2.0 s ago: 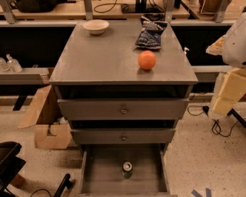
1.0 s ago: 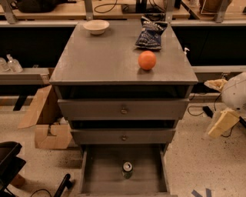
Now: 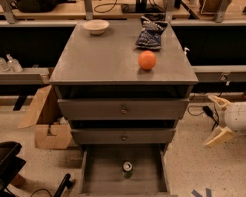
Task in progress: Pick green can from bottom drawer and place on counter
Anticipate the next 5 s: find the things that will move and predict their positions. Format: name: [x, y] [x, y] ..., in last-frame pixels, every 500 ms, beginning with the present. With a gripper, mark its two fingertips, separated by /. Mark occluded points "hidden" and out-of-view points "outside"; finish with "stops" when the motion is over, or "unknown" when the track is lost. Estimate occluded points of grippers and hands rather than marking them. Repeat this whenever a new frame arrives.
robot gripper with yellow fingers: [208, 97]/[206, 145] [200, 115]/[195, 161] [191, 134]/[185, 177] [184, 147]/[177, 189] [174, 147]/[169, 187] [161, 148]/[157, 186] [146, 151]/[145, 188] [137, 154]/[135, 188] [132, 153]/[129, 185] [126, 155]/[124, 180] [126, 158]/[124, 178]

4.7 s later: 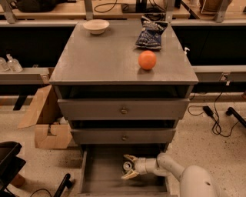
green can: [127, 170] [131, 171] [134, 172] [139, 171] [146, 159] [152, 143] [155, 126] [152, 122] [139, 100] [123, 72] [110, 42]
robot gripper with yellow fingers: [124, 155]/[122, 178] [127, 159]/[125, 178] [129, 162]/[128, 177] [133, 161]/[133, 174] [140, 147]/[139, 162] [145, 131]/[144, 146] [148, 114]/[146, 129] [145, 109]/[143, 124] [132, 85]/[128, 100] [117, 55]/[110, 70] [103, 24]/[94, 37]

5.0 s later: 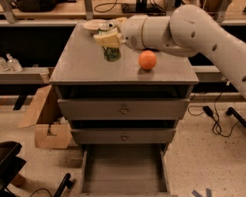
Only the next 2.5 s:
green can: [110, 42] [108, 43] [106, 45] [103, 45] stops
robot gripper with yellow fingers: [103, 24]/[94, 37] [101, 27]/[93, 38] [100, 30]/[92, 39] [97, 32]/[91, 40] stops

